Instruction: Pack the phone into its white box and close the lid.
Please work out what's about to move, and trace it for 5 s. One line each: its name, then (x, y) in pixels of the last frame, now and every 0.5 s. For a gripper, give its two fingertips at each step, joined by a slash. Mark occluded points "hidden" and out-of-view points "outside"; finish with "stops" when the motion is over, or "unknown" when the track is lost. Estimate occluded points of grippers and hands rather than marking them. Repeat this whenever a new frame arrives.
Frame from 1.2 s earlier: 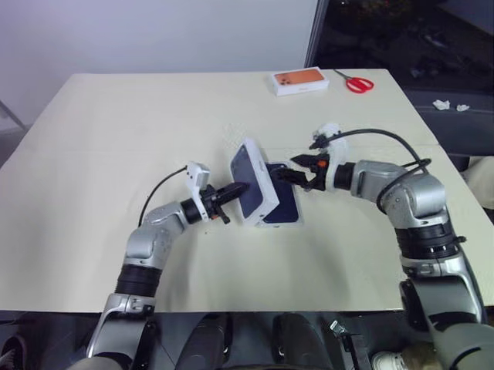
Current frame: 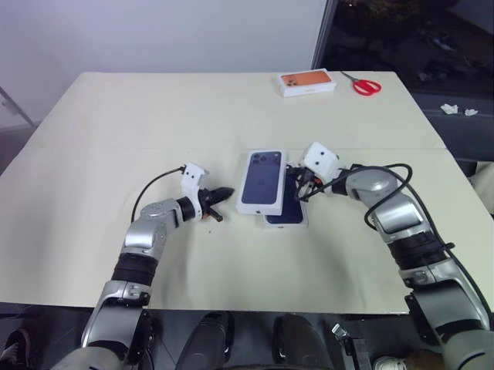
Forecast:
white box lid with blue phone picture: (262, 182) (271, 184) (281, 188) (288, 190) (289, 192) (288, 191) (290, 192) (292, 194) (291, 195) stops
left gripper: (233, 189)/(234, 191) (245, 193)/(246, 196) (259, 200)/(260, 203) (266, 204)/(267, 207) (264, 204)/(265, 207) (264, 201)/(265, 204) (266, 199)/(267, 201) (269, 201)/(270, 204) (262, 199)/(263, 202) (270, 194)/(271, 197) (274, 197)/(275, 199)
right gripper: (285, 164)/(279, 172) (293, 173)/(288, 180) (302, 185)/(300, 190) (311, 191)/(310, 194) (319, 186)/(319, 189) (313, 181)/(313, 183) (311, 184)/(311, 187) (312, 190)/(312, 193) (310, 189)/(310, 191) (305, 195)/(305, 198) (299, 200)/(299, 203)

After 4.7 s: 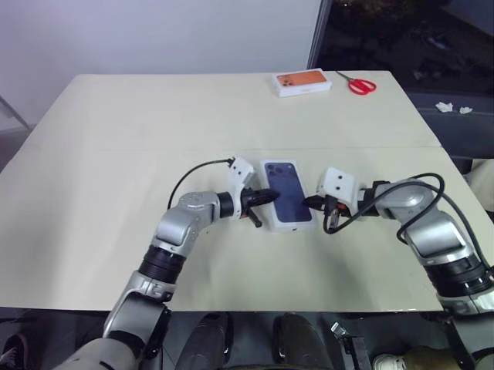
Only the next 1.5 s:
left gripper: (279, 193)/(279, 195) (272, 200)/(272, 202) (268, 191)/(269, 193) (262, 177)/(263, 180)
right gripper: (302, 200)/(302, 203) (298, 200)/(298, 202) (297, 182)/(297, 185) (294, 167)/(294, 170)

